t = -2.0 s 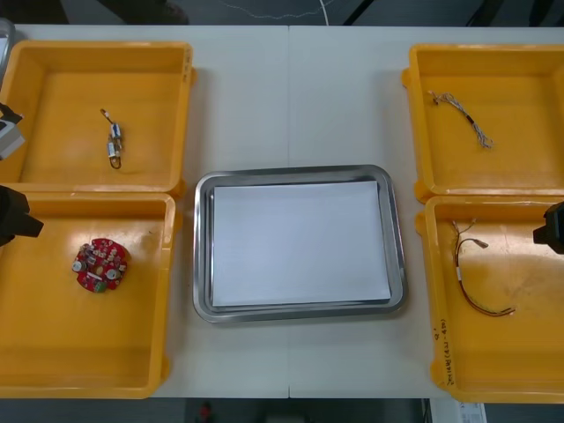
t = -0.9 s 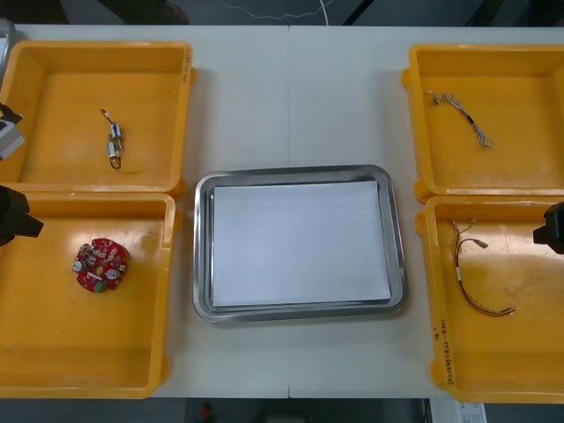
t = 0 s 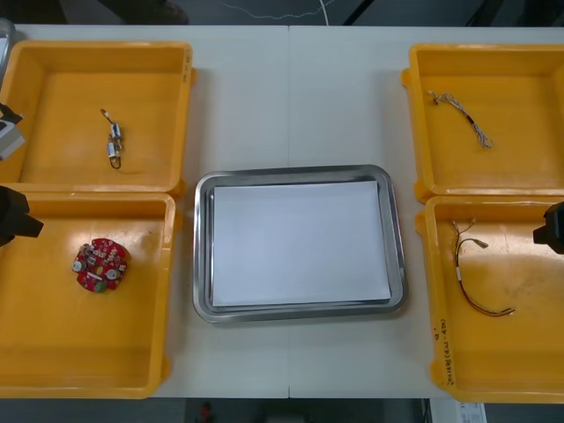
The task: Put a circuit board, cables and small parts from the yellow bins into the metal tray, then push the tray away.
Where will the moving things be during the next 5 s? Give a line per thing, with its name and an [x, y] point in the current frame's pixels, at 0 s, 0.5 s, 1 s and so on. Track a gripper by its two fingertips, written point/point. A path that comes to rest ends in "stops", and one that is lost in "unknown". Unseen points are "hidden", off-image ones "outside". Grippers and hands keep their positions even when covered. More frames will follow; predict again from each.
robot's left gripper: [37, 231]/[6, 222] [37, 231]/[6, 222] [44, 231]/[14, 223] [70, 236]/[42, 226] [97, 250]/[70, 239] [115, 266]/[90, 254] [126, 280]/[103, 266] [131, 281]/[108, 268] [133, 282]/[110, 269] [124, 278]/[118, 274] [121, 281]/[115, 277]
robot's right gripper: [536, 239]/outside [536, 239]/outside [536, 239]/outside [536, 239]/outside [525, 248]/[558, 250] [503, 260]/[535, 260] [479, 284]/[509, 283] [465, 274]/[494, 272] [459, 275]/[487, 275] [453, 281]/[480, 280] [451, 284]/[478, 282]

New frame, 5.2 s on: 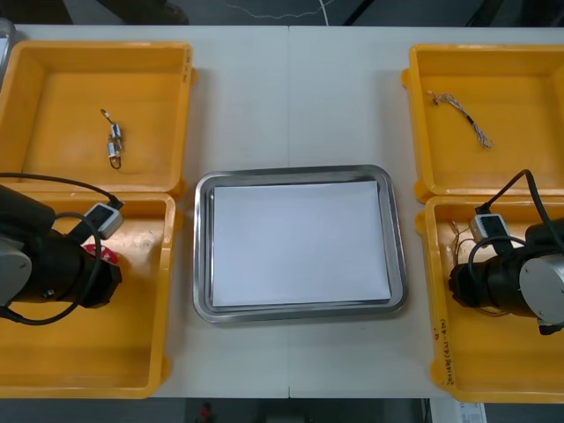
red round circuit board: [93, 269] [81, 256] [89, 242] [122, 237] [181, 251] [220, 268] [236, 276] [240, 277] stops
red, black and yellow cable: [469, 273] [469, 273] [469, 274] [470, 274] [520, 276] [556, 251] [560, 226] [553, 220] [546, 219] [545, 219] [539, 218]
robot's left gripper: [111, 281]/[104, 278] [93, 271]/[86, 266] [104, 259]/[98, 254] [140, 253]/[133, 248] [205, 261]/[198, 256] [250, 275]/[242, 272] [262, 282]/[254, 280] [266, 284]/[258, 282] [276, 284]/[249, 276] [270, 281]/[242, 273] [241, 239]/[209, 235]
robot's right gripper: [452, 286]/[480, 284] [450, 285]/[478, 283] [451, 285]/[477, 283] [464, 285]/[465, 285] [510, 286]/[511, 286] outside outside [561, 238]/[562, 238] [552, 236]/[552, 235] stops

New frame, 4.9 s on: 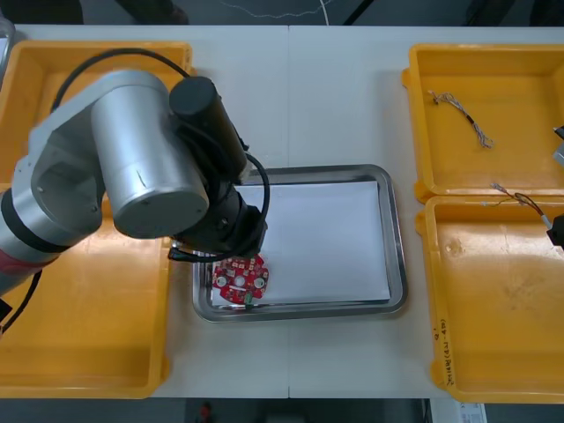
red, black and yellow cable: [545, 219] [498, 210] [427, 211] [378, 227] [357, 243] [341, 256] [334, 264] stops
robot's left gripper: [250, 248]/[219, 242] [219, 199]/[186, 199] [175, 162]/[142, 168] [131, 150]/[99, 153] [107, 143]/[74, 148] [98, 133]/[65, 139] [98, 129]/[68, 136] [112, 139]/[83, 144] [122, 148]/[94, 152] [124, 153]/[97, 157] [127, 155]/[100, 159]
robot's right gripper: [551, 236]/[551, 236] [509, 223]/[510, 222] [439, 219]/[439, 219] [379, 237]/[379, 237] [349, 246]/[349, 246] [333, 255]/[333, 254] [342, 273]/[342, 273] [342, 282]/[345, 253] [346, 264]/[351, 236] [389, 231]/[399, 203] [420, 194]/[436, 168]

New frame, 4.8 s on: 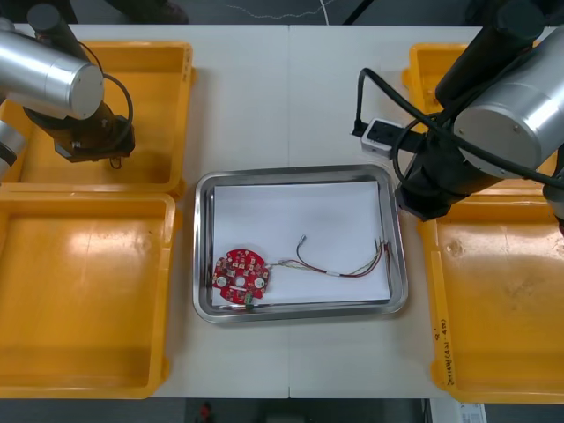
small silver cylinder with wire: [113, 152] [113, 152] [113, 151] [114, 150] [109, 149] [98, 139] [100, 131] [135, 126] [190, 156] [213, 188] [226, 216]
robot's left gripper: [127, 155]/[100, 159] [130, 157]/[103, 160] [130, 158]/[105, 161] [121, 158]/[115, 159] [115, 159]/[108, 160] [102, 150]/[95, 151] [99, 144]/[91, 144] [141, 131]/[133, 130] [199, 163]/[192, 162] [221, 206]/[214, 205] [233, 228]/[227, 227]
robot's right gripper: [403, 205]/[418, 178] [452, 164]/[472, 140] [502, 137]/[528, 119] [532, 123]/[562, 112] [523, 87]/[553, 80] [507, 82]/[535, 76] [479, 115]/[504, 110] [474, 133]/[499, 129] [477, 136]/[501, 132] [471, 135]/[495, 130] [460, 134]/[484, 130]

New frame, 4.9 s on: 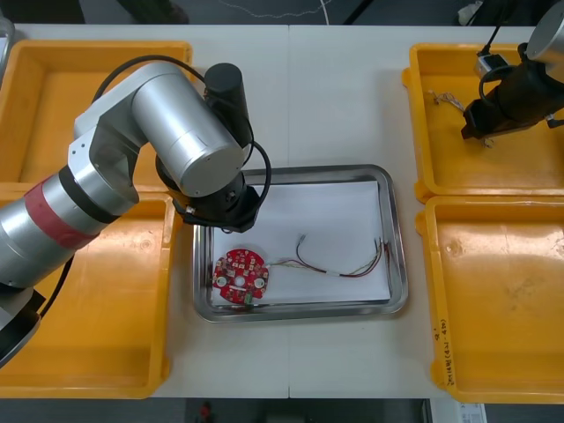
gray wire bundle: [464, 116] [464, 116] [464, 116] [462, 117] [481, 109] [504, 99] [532, 91] [516, 86] [457, 101] [404, 149] [364, 171]
small silver cylinder with wire: [226, 214] [230, 224] [232, 227] stops
robot's left gripper: [232, 224]/[225, 222] [236, 236]/[230, 234] [246, 238]/[220, 232] [234, 228]/[206, 222] [213, 181]/[182, 180] [178, 143]/[147, 148] [133, 113]/[101, 122] [109, 105]/[79, 118] [110, 108]/[85, 124] [131, 111]/[110, 128] [134, 119]/[114, 136]
robot's right gripper: [462, 138]/[486, 133] [458, 131]/[481, 127] [456, 138]/[479, 135] [464, 137]/[470, 136] [474, 139]/[474, 139] [509, 118]/[510, 118] [549, 103]/[550, 102] [542, 98]/[543, 98] [476, 106]/[476, 106] [416, 152]/[417, 152] [378, 169]/[378, 168]

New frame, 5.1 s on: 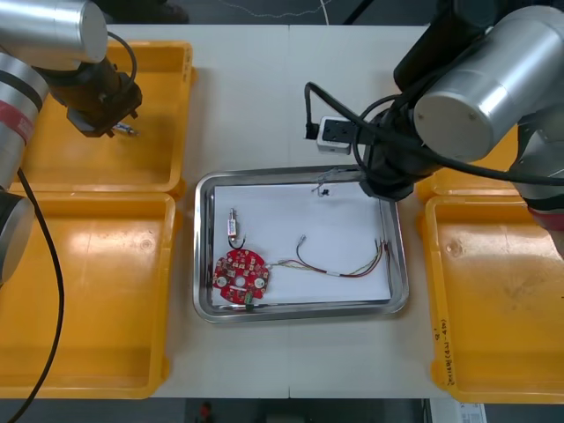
gray wire bundle: [356, 174] [330, 203] stops
small silver cylinder with wire: [121, 128] [121, 128] [121, 128] [121, 129] [120, 127] [128, 119] [151, 110] [183, 110] [231, 155] [250, 198] [254, 216]
robot's left gripper: [134, 118]/[115, 135] [138, 118]/[118, 134] [137, 128]/[118, 143] [130, 134]/[124, 139] [129, 135]/[122, 140] [122, 117]/[115, 123] [134, 102]/[125, 107] [190, 109]/[180, 113] [246, 158]/[236, 160] [260, 204]/[250, 205] [263, 220]/[254, 220]
robot's right gripper: [366, 173]/[367, 173] [348, 199]/[348, 199] [345, 215]/[345, 199] [345, 220]/[345, 193] [357, 221]/[356, 192] [392, 206]/[398, 175] [441, 200]/[466, 178] [509, 208]/[543, 196] [552, 240]/outside [546, 262]/outside [543, 270]/outside

